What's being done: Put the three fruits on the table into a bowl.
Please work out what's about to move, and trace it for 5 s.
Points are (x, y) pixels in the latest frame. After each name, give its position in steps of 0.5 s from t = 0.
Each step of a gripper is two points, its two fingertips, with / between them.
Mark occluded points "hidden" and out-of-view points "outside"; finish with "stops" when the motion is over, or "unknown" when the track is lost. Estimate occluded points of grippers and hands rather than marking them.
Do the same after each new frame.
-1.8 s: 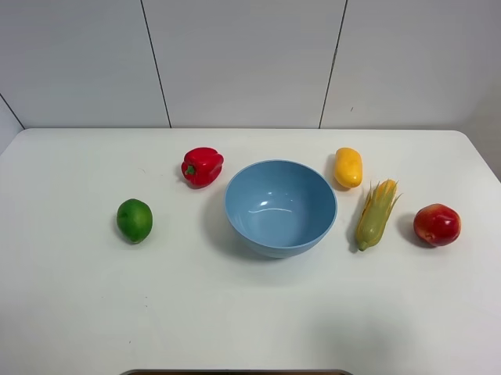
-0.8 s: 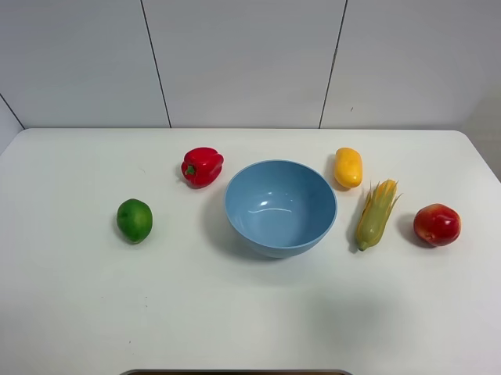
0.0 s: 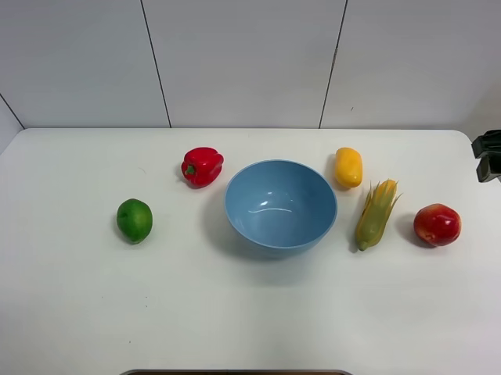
red pomegranate: (437, 225) (437, 225) (437, 225) (437, 225) (437, 225) (437, 225) (437, 225) (437, 225) (436, 225) (435, 224) (440, 205)
right gripper: (481, 180)/(499, 190) (442, 200)/(483, 209) (416, 215)/(469, 224) (410, 223)/(461, 231) (404, 228)/(457, 234) (403, 228)/(456, 234) (402, 228)/(455, 234) (404, 232)/(455, 237) (404, 232)/(454, 236) (404, 231)/(453, 235) (408, 211)/(460, 217)

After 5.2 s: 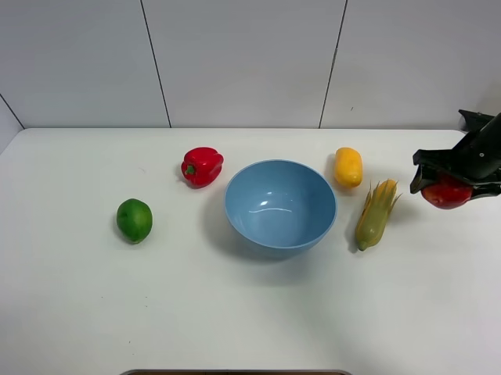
red pomegranate: (446, 187) (402, 174) (343, 179) (306, 179) (299, 179) (279, 205) (273, 219) (286, 214) (281, 219) (282, 225) (282, 225)
right gripper: (413, 192)/(467, 199) (368, 182)/(423, 182) (310, 190)/(362, 180) (274, 192)/(323, 178) (268, 192)/(316, 178) (267, 196)/(315, 180) (267, 191)/(313, 175) (276, 168)/(321, 155) (305, 139)/(351, 131) (334, 146)/(385, 145) (336, 159)/(384, 162)

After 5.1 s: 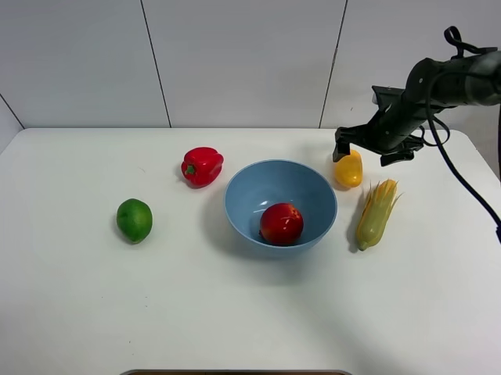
yellow mango: (348, 167) (348, 167) (349, 167) (350, 168) (350, 168) (350, 168) (350, 167) (353, 155) (354, 124) (306, 123) (291, 148)
right gripper: (335, 161)/(383, 165) (329, 164)/(374, 169) (328, 172)/(370, 177) (332, 175)/(366, 178) (333, 177)/(365, 179) (333, 177)/(365, 179) (334, 175)/(365, 177) (336, 164)/(368, 165) (336, 135)/(371, 134) (289, 141)/(327, 132) (274, 170)/(313, 153)

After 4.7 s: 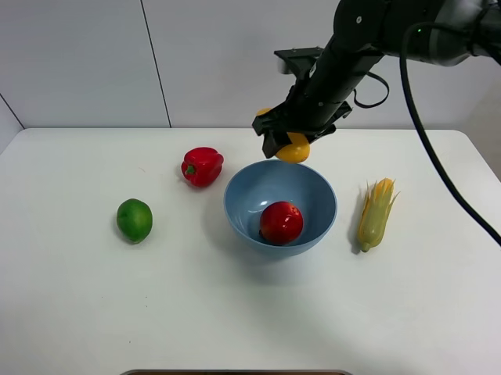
red pomegranate: (281, 223) (281, 223) (281, 223) (273, 227) (268, 230) stops
yellow mango: (284, 137) (294, 154) (305, 177) (296, 204) (290, 212) stops
right gripper: (267, 157)/(306, 143) (278, 177)/(317, 158) (285, 193)/(326, 171) (284, 192)/(331, 167) (294, 158)/(349, 133) (326, 99)/(396, 77) outside outside outside outside outside

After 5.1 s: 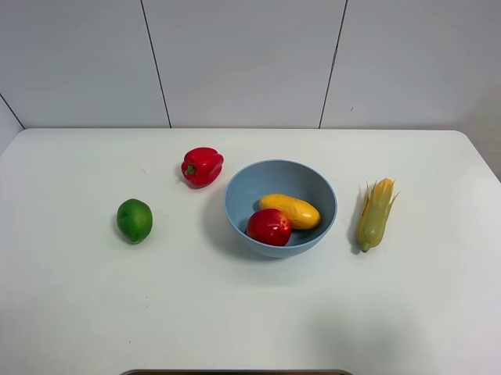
green lime: (135, 220) (135, 220) (135, 220) (135, 220) (135, 220) (135, 220) (135, 220) (135, 220) (135, 220) (131, 220) (127, 214)
left gripper: outside outside outside outside outside (0, 179)/(63, 167) (55, 189)/(114, 178) (93, 210)/(149, 200) (104, 228)/(157, 221) (113, 235)/(152, 230) (113, 230)/(148, 224)

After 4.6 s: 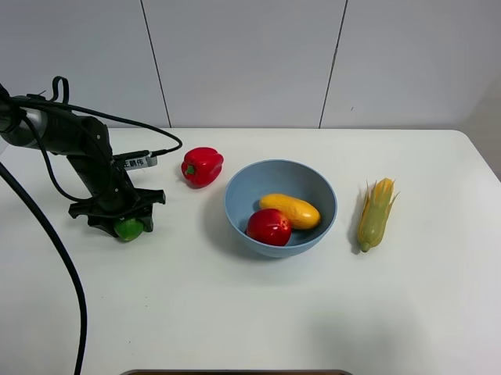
red pomegranate: (268, 230) (268, 230) (268, 230) (268, 230) (268, 230) (268, 230) (268, 230) (274, 230) (285, 230) stops
yellow mango: (290, 212) (290, 212) (290, 212) (290, 212) (290, 212) (290, 212) (290, 212) (294, 209) (302, 204) stops
green lime: (129, 220) (126, 211) (122, 202) (130, 164) (194, 139) (243, 169) (256, 188) (260, 199) (259, 211) stops
left gripper: (116, 236)/(149, 230) (112, 227)/(148, 221) (109, 219)/(146, 212) (118, 181)/(156, 174) (180, 151)/(222, 150) (227, 177)/(267, 181) (242, 192)/(278, 201) (240, 187)/(284, 199) (211, 164)/(270, 183) (145, 159)/(212, 174) (57, 191)/(133, 184)

